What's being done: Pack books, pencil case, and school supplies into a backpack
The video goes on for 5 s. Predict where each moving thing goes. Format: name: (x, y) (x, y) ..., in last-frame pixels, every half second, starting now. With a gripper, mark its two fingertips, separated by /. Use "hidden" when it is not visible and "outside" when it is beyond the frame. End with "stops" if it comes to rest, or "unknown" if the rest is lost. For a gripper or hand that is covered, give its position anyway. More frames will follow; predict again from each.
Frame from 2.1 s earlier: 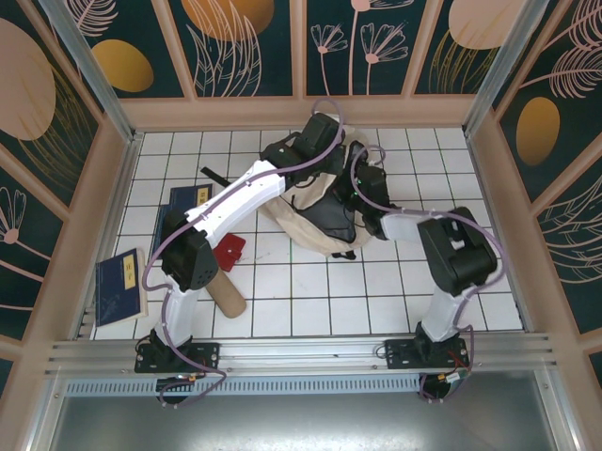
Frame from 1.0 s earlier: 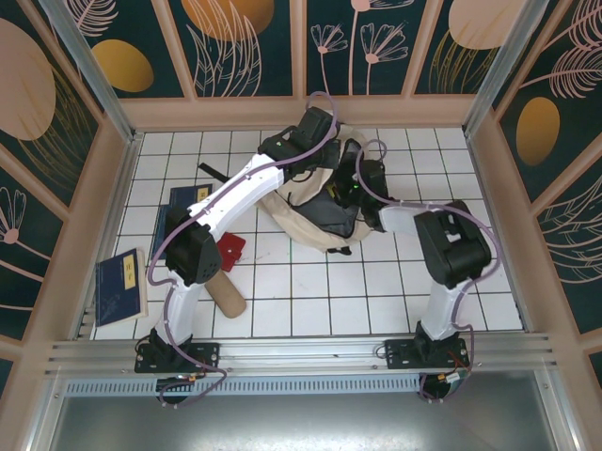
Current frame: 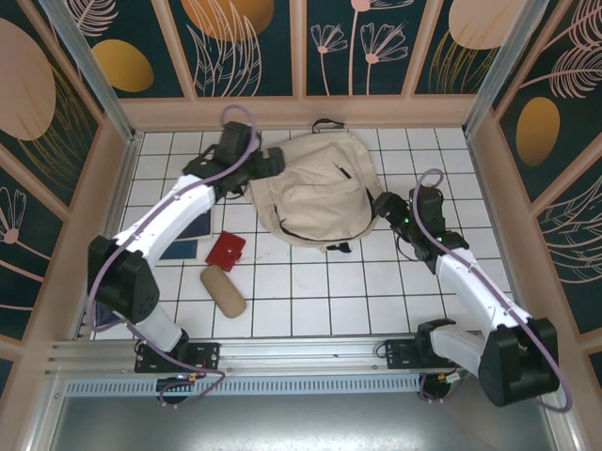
navy book with yellow label: (190, 213) (191, 213) (195, 212) (199, 211) (204, 210) (207, 206) (206, 201) (198, 192) (211, 158) (259, 151) (284, 154)
robot's left gripper: (239, 160)/(272, 154) (161, 204)/(190, 187) (151, 219)/(175, 199) (171, 224)/(189, 208) (178, 228)/(194, 213) (184, 227)/(198, 213) (192, 207)/(204, 194) (191, 202)/(193, 201) (193, 170)/(195, 168) (248, 159)/(249, 158) (273, 163)/(274, 162)
robot's right gripper: (380, 203)/(398, 217) (320, 198)/(340, 204) (298, 205)/(317, 209) (256, 197)/(274, 198) (216, 199)/(230, 196) (223, 206)/(229, 205) (224, 208)/(231, 208) (227, 206)/(236, 206) (264, 176)/(280, 181) (288, 195)/(295, 206) (305, 168)/(303, 183)

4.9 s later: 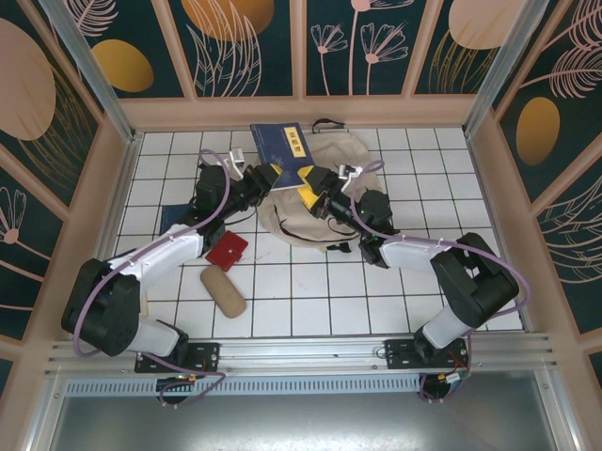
navy book with yellow label: (284, 156) (286, 144) (287, 147) (339, 146) (385, 166) (420, 187) (420, 189) (410, 196) (379, 207) (342, 211) (331, 195)
robot's left gripper: (272, 166)/(273, 164) (275, 156)/(275, 154) (277, 156)/(278, 155) (269, 169)/(283, 155) (318, 197)/(340, 197) (336, 215)/(351, 220) (332, 214)/(347, 220) (337, 207)/(337, 207) (324, 155)/(324, 155) (330, 154)/(330, 154) (327, 150)/(327, 150)
robot's right gripper: (301, 172)/(301, 186) (303, 168)/(300, 183) (302, 160)/(300, 165) (336, 162)/(337, 163) (409, 185)/(411, 186) (419, 200)/(421, 201) (420, 201)/(422, 203) (417, 206)/(419, 208) (387, 221)/(388, 222) (353, 220)/(355, 221) (333, 187)/(334, 189)

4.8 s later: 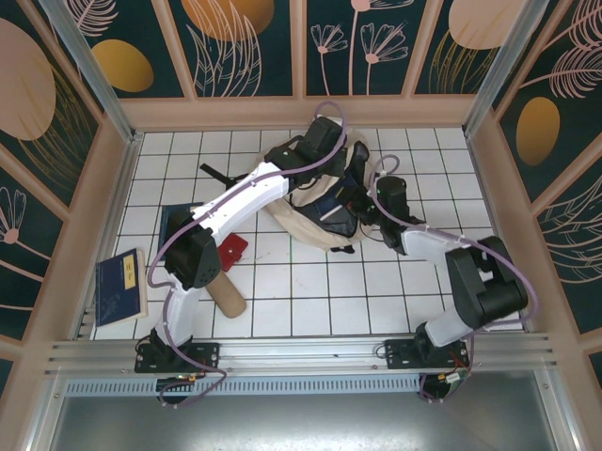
teal-blue book with yellow label: (180, 231) (180, 231) (180, 231) (180, 231) (180, 231) (180, 231) (179, 231) (183, 231) (203, 232) (222, 233) (235, 234)
red wallet: (227, 251) (227, 251) (227, 251) (227, 251) (227, 251) (227, 251) (227, 251) (229, 251) (243, 254) (256, 257) (267, 258)
robot's left gripper: (329, 150)/(329, 150) (327, 150)/(327, 150) (323, 152)/(324, 152) (323, 148)/(323, 148) (292, 149)/(320, 151) (174, 193)/(207, 179) (152, 234)/(176, 212) (148, 233)/(171, 212) (151, 231)/(172, 210) (191, 224)/(211, 203) (208, 234)/(228, 213)
robot's right gripper: (339, 195)/(340, 196) (320, 181)/(321, 183) (317, 169)/(322, 176) (331, 179)/(341, 194) (371, 196)/(386, 211) (352, 191)/(372, 202) (322, 200)/(343, 208) (322, 200)/(343, 207) (322, 199)/(343, 207) (310, 200)/(330, 205) (262, 208)/(273, 208)

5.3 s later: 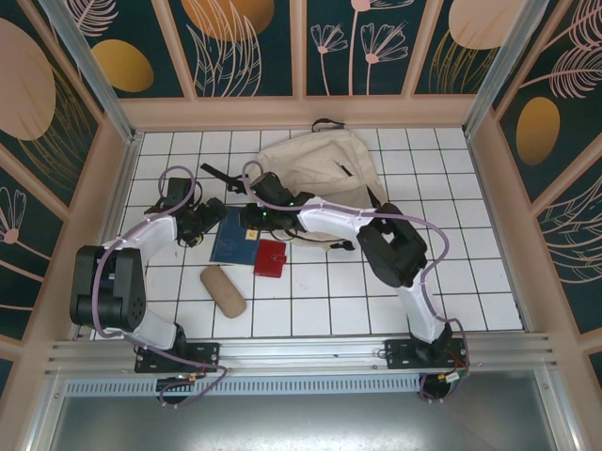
teal-blue book with yellow label: (237, 235) (237, 235) (232, 232) (241, 223) (241, 219) (235, 208) (223, 177) (245, 146) (259, 140) (260, 138) (277, 137)
robot's left gripper: (193, 230)/(216, 212) (197, 236)/(217, 222) (203, 236)/(221, 224) (212, 227)/(228, 216) (223, 217)/(233, 204) (222, 212)/(224, 209) (204, 177)/(206, 176) (230, 143)/(231, 141) (246, 139)/(246, 137) (244, 137)/(245, 135) (242, 147)/(244, 138)
robot's right gripper: (245, 220)/(254, 220) (254, 228)/(263, 228) (248, 222)/(256, 222) (249, 212)/(257, 212) (249, 209)/(257, 210) (247, 209)/(256, 210) (252, 184)/(268, 186) (275, 177)/(285, 190) (280, 153)/(280, 167) (275, 151)/(274, 158) (275, 157)/(275, 159)

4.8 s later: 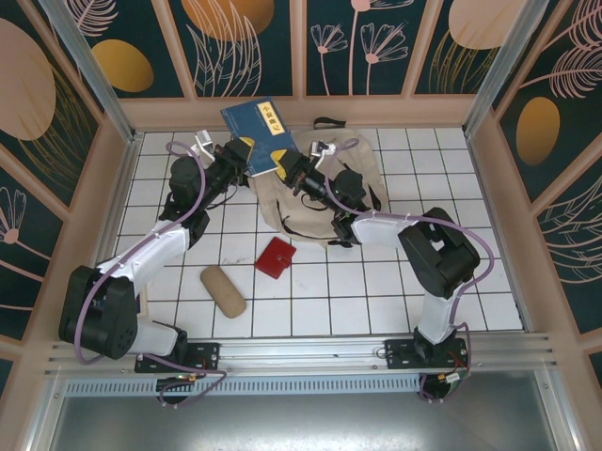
teal-blue book with yellow label: (260, 137) (304, 136) (388, 152) (399, 167) (400, 173) (395, 184) (373, 199) (341, 198) hidden hidden hidden
robot's left gripper: (243, 138)/(244, 136) (241, 165)/(254, 148) (301, 185)/(323, 182) (330, 214)/(349, 218) (335, 215)/(338, 215) (332, 190)/(333, 190) (325, 151)/(325, 151) (331, 148)/(331, 148) (327, 143)/(328, 143) stops
robot's right gripper: (274, 153)/(274, 155) (308, 154)/(309, 155) (385, 166)/(388, 167) (399, 181)/(401, 182) (398, 185)/(401, 187) (405, 199)/(407, 200) (375, 213)/(377, 214) (345, 207)/(347, 208) (328, 183)/(329, 185) (320, 170)/(321, 172) (318, 170)/(328, 184)

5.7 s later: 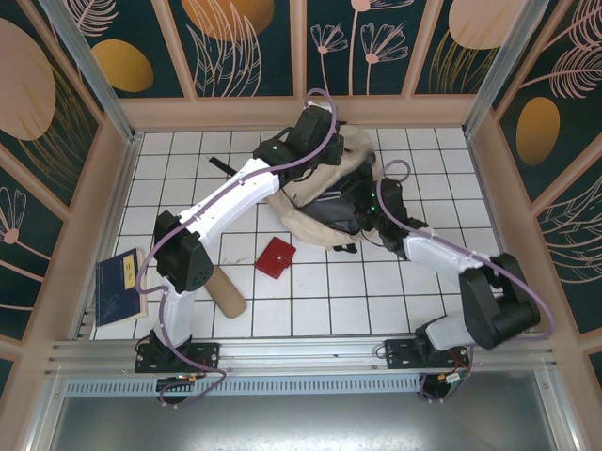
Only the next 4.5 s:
navy book with yellow label: (120, 288) (120, 288) (120, 288) (120, 288) (120, 288) (119, 288) (122, 285) (141, 271) (159, 257) (170, 249)
robot's left gripper: (320, 136)/(328, 137) (238, 157)/(273, 153) (151, 230)/(182, 211) (121, 267)/(144, 239) (133, 275)/(153, 247) (130, 272)/(150, 244) (120, 261)/(139, 230) (125, 283)/(141, 252) (152, 254)/(162, 226) (197, 226)/(208, 200)
robot's right gripper: (345, 189)/(358, 205) (387, 194)/(404, 214) (375, 183)/(395, 203) (370, 183)/(390, 202) (367, 178)/(387, 197) (368, 180)/(388, 198) (366, 178)/(386, 197) (363, 177)/(383, 195) (360, 175)/(380, 193) (344, 174)/(365, 190)

